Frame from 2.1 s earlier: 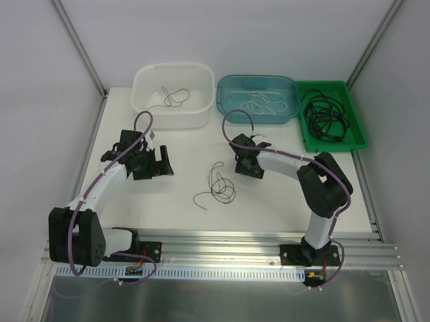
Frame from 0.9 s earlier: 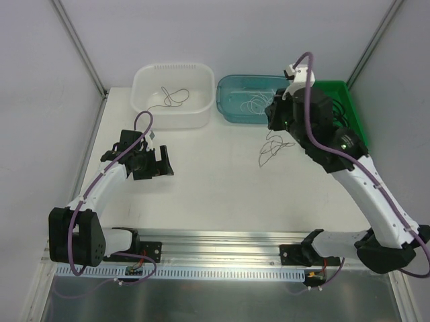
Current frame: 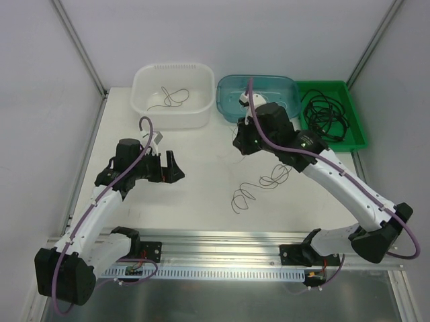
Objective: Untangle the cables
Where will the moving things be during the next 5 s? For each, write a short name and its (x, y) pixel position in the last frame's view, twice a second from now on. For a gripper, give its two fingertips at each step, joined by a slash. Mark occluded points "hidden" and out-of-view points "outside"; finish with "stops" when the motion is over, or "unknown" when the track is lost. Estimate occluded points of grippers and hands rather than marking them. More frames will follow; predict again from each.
thin white cable: (234, 144) (240, 113) (253, 100) (255, 101) stops
thin dark cable: (245, 196) (245, 196) (245, 196) (245, 196) (245, 196) (245, 196) (245, 196) (245, 196) (244, 186) (224, 173) (212, 165)
thin dark cable: (276, 176) (276, 176) (276, 176) (276, 176) (276, 176) (276, 176) (276, 176) (276, 176) (270, 177) (222, 189) (207, 193)
robot's left gripper: (165, 172)/(184, 174) (162, 171)/(182, 173) (157, 174)/(178, 174) (158, 177)/(178, 177) (159, 178)/(180, 178) (182, 185)/(200, 195) (233, 181)/(247, 200) (238, 187)/(246, 202) (243, 177)/(244, 178) (216, 155)/(217, 155) (206, 157)/(207, 158)
robot's right gripper: (235, 142)/(235, 142) (246, 92)/(246, 92) (264, 66)/(264, 66) (258, 85)/(263, 85) (268, 98)/(289, 98) (280, 135)/(304, 140) (289, 175)/(311, 181) (289, 185)/(310, 190) (284, 190)/(305, 196) (278, 184)/(298, 189) (238, 195)/(252, 188)

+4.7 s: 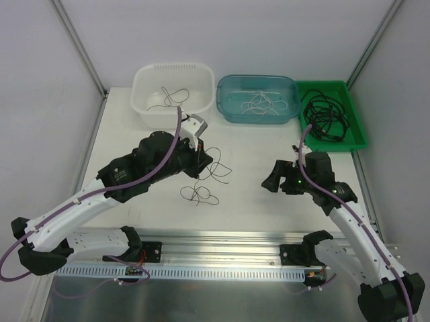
thin dark cable: (215, 166) (211, 162) (210, 158) (203, 153) (186, 144) (169, 135) (159, 108) (164, 85) (171, 95) (172, 100) (172, 100)
thin dark cable: (200, 195) (209, 192) (211, 191) (213, 194) (220, 204) (228, 215) (232, 232) stops
robot's left gripper: (212, 158)/(213, 158) (205, 157)/(205, 157) (204, 151)/(205, 151) (203, 148)/(204, 148) (169, 128)/(169, 128) (148, 113)/(148, 113) (147, 99)/(148, 99) (148, 50)/(149, 50) (152, 64)/(167, 63) (152, 108)/(175, 107) (145, 166)/(168, 166)
robot's right gripper: (263, 184)/(280, 185) (225, 191)/(236, 182) (209, 194)/(215, 186) (207, 195)/(210, 189) (217, 198)/(217, 197) (230, 213)/(230, 212) (239, 214)/(239, 214) (248, 200)/(250, 199) (250, 208)/(262, 199) (248, 213)/(264, 201) (235, 233)/(247, 214)

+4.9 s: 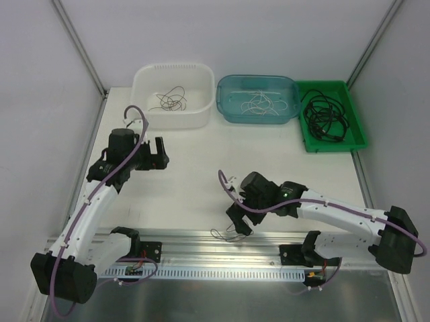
thin dark cable: (232, 232) (232, 232) (234, 231) (227, 219) (231, 191) (231, 186) (227, 188) (220, 164) (192, 106) (171, 83) (174, 103)
robot's left gripper: (145, 158)/(168, 158) (140, 175)/(163, 174) (133, 174)/(157, 171) (135, 175)/(159, 172) (165, 174)/(184, 177) (202, 178)/(215, 193) (223, 183)/(224, 184) (221, 168)/(221, 169) (183, 87)/(183, 87) (155, 69)/(176, 64) (144, 96)/(167, 92)
robot's right gripper: (238, 231)/(250, 213) (226, 240)/(234, 220) (227, 240)/(232, 229) (231, 221)/(231, 221) (237, 186)/(237, 186) (232, 191)/(232, 191) (231, 193)/(231, 193) (232, 204)/(242, 187) (252, 201)/(268, 183) (263, 199)/(283, 183) (268, 191)/(290, 179)

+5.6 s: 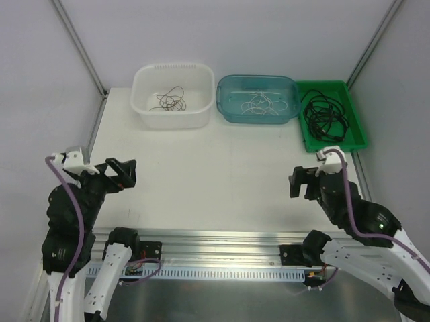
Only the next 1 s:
robot's left gripper: (106, 162)/(134, 159) (80, 198)/(109, 192) (77, 202)/(105, 191)
robot's right gripper: (291, 176)/(319, 173) (344, 191)/(372, 195) (348, 196)/(376, 200)

